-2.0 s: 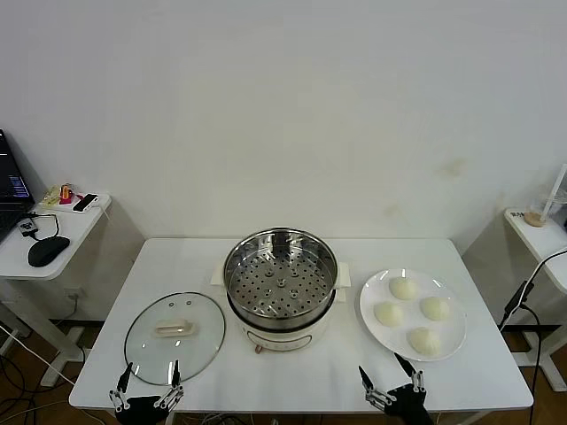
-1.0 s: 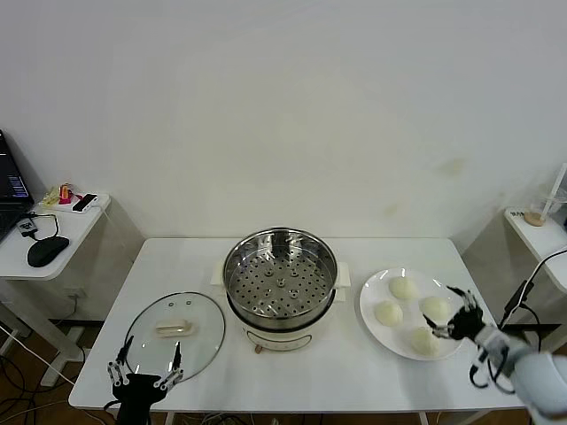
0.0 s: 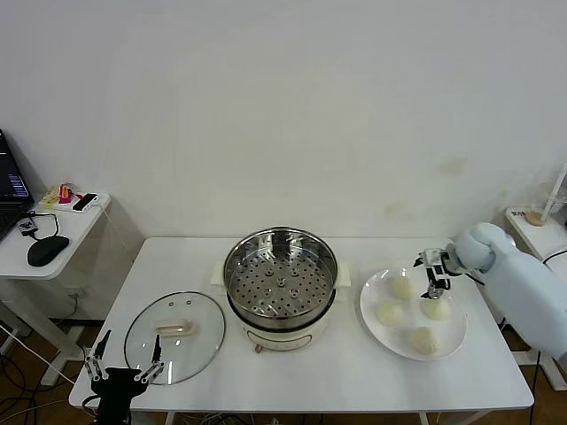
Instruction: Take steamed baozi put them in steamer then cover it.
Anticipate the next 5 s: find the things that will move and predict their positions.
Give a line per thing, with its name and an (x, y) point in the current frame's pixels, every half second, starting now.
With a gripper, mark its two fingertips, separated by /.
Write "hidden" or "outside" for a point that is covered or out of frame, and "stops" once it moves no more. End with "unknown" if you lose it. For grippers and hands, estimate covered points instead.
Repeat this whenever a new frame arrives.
white baozi: (403, 288) (403, 288) (402, 287) (405, 277) (388, 238) (333, 226) (290, 242) (278, 251) stops
robot's left gripper: (108, 332)/(155, 336) (105, 331)/(153, 335) (105, 332)/(152, 336) (106, 332)/(154, 336) (110, 328)/(158, 333) (101, 328)/(149, 332) (88, 329)/(139, 332) (84, 329)/(135, 331) (84, 327)/(135, 329) (91, 320)/(141, 324) (101, 313)/(150, 319)
robot's right gripper: (412, 270)/(418, 299) (406, 275)/(412, 302) (404, 278)/(409, 299) (405, 260)/(410, 281) (374, 213)/(379, 235) (307, 213)/(318, 236) (276, 239)/(294, 257) (267, 244)/(287, 257) (263, 241)/(289, 256) (290, 220)/(312, 243) (367, 234)/(382, 266)

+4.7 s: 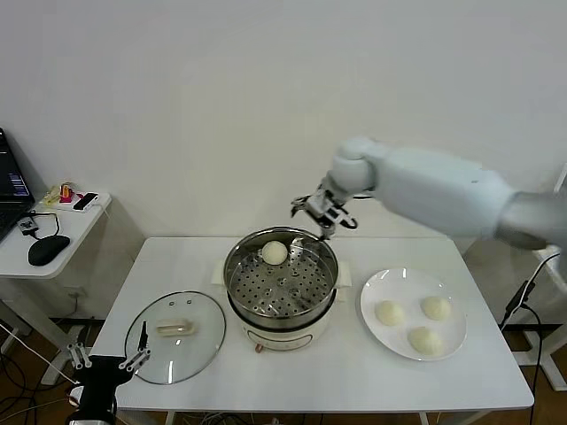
white baozi: (389, 313) (389, 313) (389, 313) (389, 313) (389, 310) (391, 295) (393, 280) (358, 272) (298, 269) (260, 268) (256, 272)
robot's left gripper: (95, 317)/(145, 322) (102, 314)/(150, 319) (98, 317)/(147, 322) (97, 320)/(145, 324) (96, 319)/(144, 324) (96, 319)/(144, 324) (96, 317)/(145, 321) (95, 313)/(144, 317) (89, 313)/(138, 317) (89, 310)/(138, 314) (87, 309)/(137, 312)
robot's right gripper: (320, 217)/(340, 245) (383, 252)/(397, 284) (395, 286)/(407, 317) (389, 299)/(400, 329) (384, 299)/(393, 327) (387, 303)/(393, 323) (392, 274)/(398, 296) (342, 229)/(348, 253) (274, 248)/(277, 271) (253, 266)/(254, 290) (253, 260)/(255, 291)

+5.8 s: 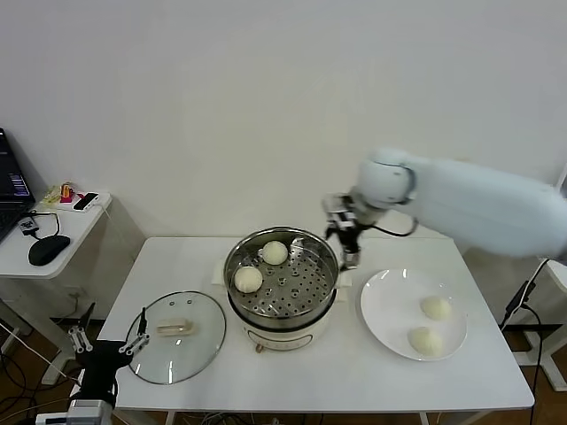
white baozi: (424, 340) (424, 340) (424, 340) (424, 340) (423, 335) (418, 311) (413, 287) (378, 242) (309, 250) (283, 289) (282, 292)
robot's left gripper: (95, 305)/(144, 309) (99, 311)/(147, 316) (100, 316)/(148, 320) (98, 316)/(145, 321) (97, 315)/(145, 320) (96, 314)/(144, 318) (96, 310)/(144, 315) (91, 312)/(140, 316) (83, 314)/(133, 318) (76, 314)/(126, 317) (75, 314)/(126, 316)
robot's right gripper: (350, 247)/(361, 280) (405, 286)/(417, 319) (422, 316)/(435, 350) (425, 325)/(438, 358) (421, 327)/(431, 355) (423, 326)/(430, 348) (417, 284)/(422, 306) (365, 229)/(371, 252) (298, 248)/(309, 269) (275, 286)/(293, 302) (273, 297)/(296, 312)

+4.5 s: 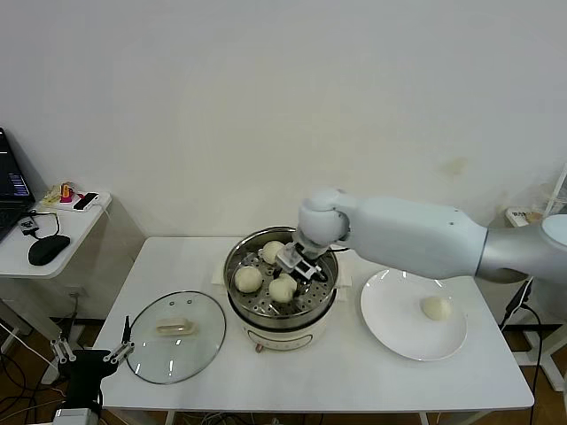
white baozi: (283, 289) (282, 292) (281, 296) stops
white baozi: (435, 307) (435, 307) (435, 307) (435, 307) (435, 307) (435, 307) (435, 307) (437, 307) (433, 296) (406, 255) (345, 233)
robot's left gripper: (76, 314)/(126, 317) (75, 314)/(126, 316) (75, 310)/(127, 313) (85, 303)/(135, 307) (95, 301)/(143, 307) stops
robot's right gripper: (275, 286)/(293, 302) (273, 297)/(296, 312) (272, 273)/(299, 295) (319, 240)/(335, 270) (405, 253)/(414, 284) (440, 280)/(447, 310) (439, 292)/(445, 321) (437, 297)/(441, 321) (438, 288)/(442, 308) (401, 234)/(405, 256) (329, 224)/(331, 248)

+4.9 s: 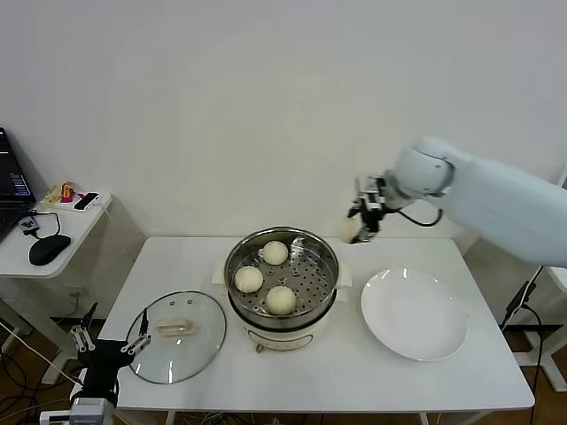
white baozi: (352, 229) (319, 249) (300, 264) stops
robot's left gripper: (96, 305)/(144, 309) (93, 303)/(142, 308) (94, 303)/(142, 308) (94, 303)/(142, 307) (94, 301)/(142, 305) (100, 305)/(147, 307) (98, 307)/(143, 313) (124, 312)/(148, 332) (158, 316)/(164, 338) (162, 309)/(166, 331) (166, 296)/(169, 317)
robot's right gripper: (342, 221)/(344, 244) (303, 243)/(303, 266) (306, 257)/(306, 279) (306, 254)/(306, 283) (305, 230)/(302, 262) (314, 190)/(290, 217) (405, 214)/(372, 225) (481, 286)/(443, 287) (499, 317)/(458, 316) (503, 334)/(461, 332) (507, 343)/(464, 340)

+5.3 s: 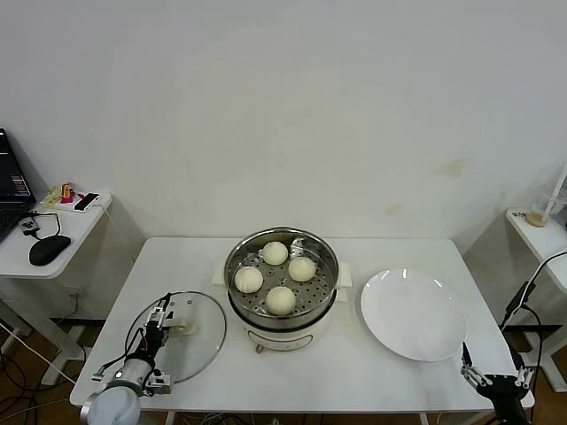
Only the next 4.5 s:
glass lid with cream handle: (175, 338) (172, 336) (156, 329) (163, 307) (177, 281) (217, 270) (264, 261) (281, 271) stops
robot's left gripper: (168, 293)/(172, 313) (169, 301)/(171, 308) (155, 297)/(156, 299) (122, 271)/(123, 273) (156, 243)/(158, 245) (223, 225)/(224, 227) (255, 224)/(256, 226) (274, 232)/(275, 235) stops
robot's right gripper: (508, 345)/(465, 342) (503, 346)/(460, 344) (491, 343)/(450, 342) (483, 340)/(443, 341) (476, 341)/(437, 344) (463, 340)/(425, 346) (456, 343)/(420, 351) (451, 345)/(415, 354) (448, 347)/(412, 356) (446, 347)/(411, 357)

